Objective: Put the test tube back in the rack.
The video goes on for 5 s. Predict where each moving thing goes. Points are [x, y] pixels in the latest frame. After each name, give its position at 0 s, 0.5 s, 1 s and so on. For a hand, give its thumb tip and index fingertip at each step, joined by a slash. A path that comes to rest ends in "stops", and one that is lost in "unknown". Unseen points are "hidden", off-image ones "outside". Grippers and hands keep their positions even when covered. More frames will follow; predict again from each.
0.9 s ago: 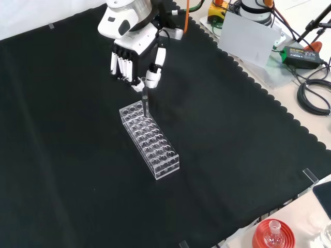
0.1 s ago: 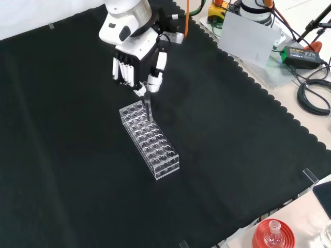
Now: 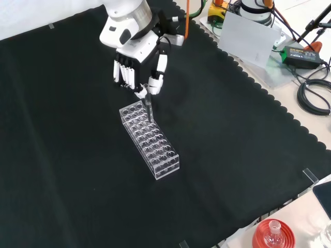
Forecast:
clear glass test tube: [149, 104] [153, 112] [152, 113] [149, 114] [147, 115] [145, 117] [145, 119] [146, 120] [148, 122] [148, 124] [149, 127]
white five-fingered robot hand: [152, 91]/[143, 95] [156, 99]/[147, 103] [154, 100]/[145, 104] [152, 102]/[143, 105] [149, 103]/[140, 106] [147, 105]/[138, 108] [147, 107]/[139, 110] [149, 108]/[140, 111] [150, 110]/[142, 113] [152, 112]/[144, 115] [154, 115]/[145, 118]

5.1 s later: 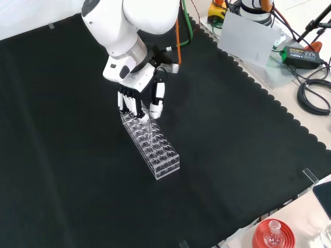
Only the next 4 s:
clear glass test tube: [149, 127] [150, 129] [151, 132] [151, 134] stops
white five-fingered robot hand: [154, 115]/[145, 119] [155, 117]/[146, 121] [155, 120]/[146, 124] [156, 123]/[147, 126] [156, 125]/[147, 128] [156, 125]/[146, 129] [155, 125]/[145, 130] [153, 120]/[141, 126] [150, 114]/[135, 122]

